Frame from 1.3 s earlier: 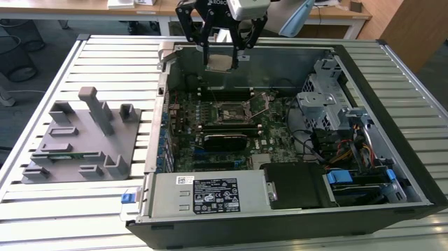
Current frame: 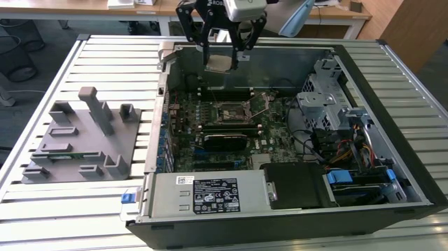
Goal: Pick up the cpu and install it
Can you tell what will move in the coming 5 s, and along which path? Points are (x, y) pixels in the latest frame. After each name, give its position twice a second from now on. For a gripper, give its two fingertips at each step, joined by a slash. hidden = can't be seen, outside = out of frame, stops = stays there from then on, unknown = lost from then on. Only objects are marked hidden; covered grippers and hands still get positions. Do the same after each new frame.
gripper: (231, 73)/(208, 69) (231, 73)/(208, 69) (230, 74)/(208, 69) (230, 75)/(208, 68) (229, 76)/(208, 68) (228, 76)/(209, 68) (228, 77)/(209, 68) (227, 77)/(209, 68) stops

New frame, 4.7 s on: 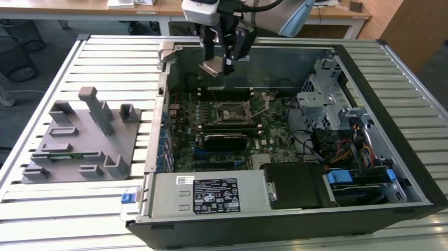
square silver CPU chip: (214, 67) (213, 67) (213, 67) (213, 67) (214, 67) (214, 68) (215, 69) (215, 70) (215, 71) (218, 73) (221, 74)
gripper: (225, 79)/(210, 67) (224, 79)/(210, 67) (223, 80)/(211, 67) (223, 80)/(211, 67) (223, 80)/(212, 67) (224, 81)/(213, 68) (224, 82)/(214, 69) (223, 83)/(214, 69) (222, 84)/(215, 71) (225, 86)/(217, 73) (229, 88)/(221, 74)

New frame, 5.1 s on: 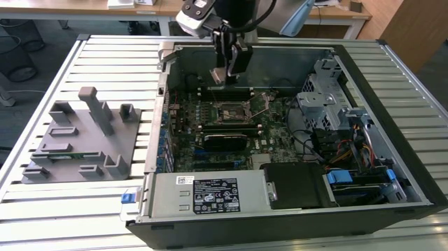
gripper: (229, 88)/(221, 74) (228, 90)/(222, 76) (227, 91)/(222, 76) (227, 91)/(223, 77) (227, 91)/(223, 77) (229, 93)/(226, 78) stops

